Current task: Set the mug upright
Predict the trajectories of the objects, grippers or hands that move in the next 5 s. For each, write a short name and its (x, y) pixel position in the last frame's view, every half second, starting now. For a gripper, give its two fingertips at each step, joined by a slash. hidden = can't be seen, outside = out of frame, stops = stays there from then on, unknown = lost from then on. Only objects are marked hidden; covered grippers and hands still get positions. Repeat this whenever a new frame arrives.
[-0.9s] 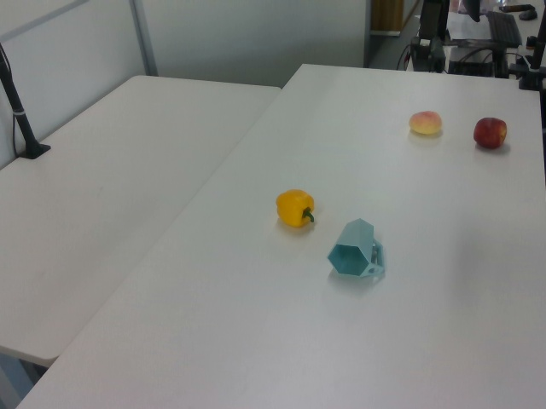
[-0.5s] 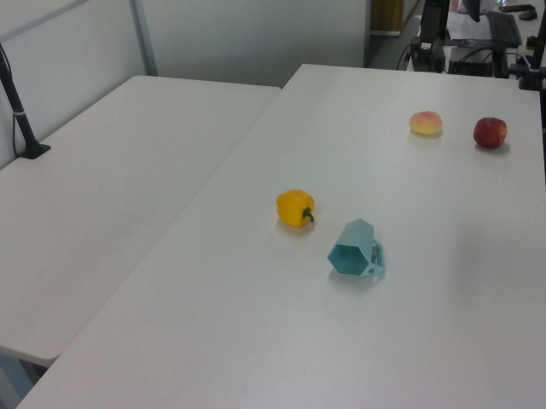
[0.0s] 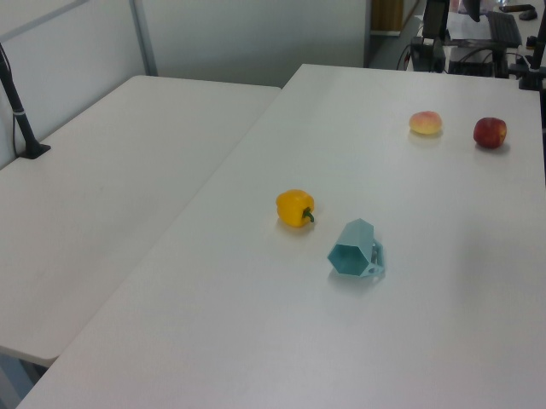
teal hexagonal mug: (357, 249) (357, 249) (357, 249) (357, 249) (357, 249) (358, 247) (363, 238) (368, 221) (374, 193) (372, 161) (377, 154)
gripper: (434, 45)/(431, 59) (426, 68)/(423, 91) (400, 121)/(391, 154) (376, 189)/(359, 227) (365, 224)/(348, 263) (377, 212)/(360, 251) (382, 211)/(372, 236) (379, 203)/(377, 209) (388, 177)/(387, 180) (380, 150)/(379, 152) (388, 133)/(388, 135)

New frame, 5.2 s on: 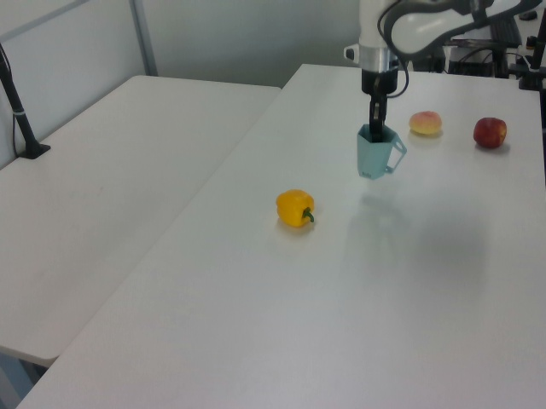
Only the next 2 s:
teal hexagonal mug: (379, 152) (385, 172) stops
gripper: (385, 143)/(385, 145) (389, 165)/(390, 167) (385, 156)/(387, 165) (392, 94)/(387, 107) (445, 34)/(439, 42)

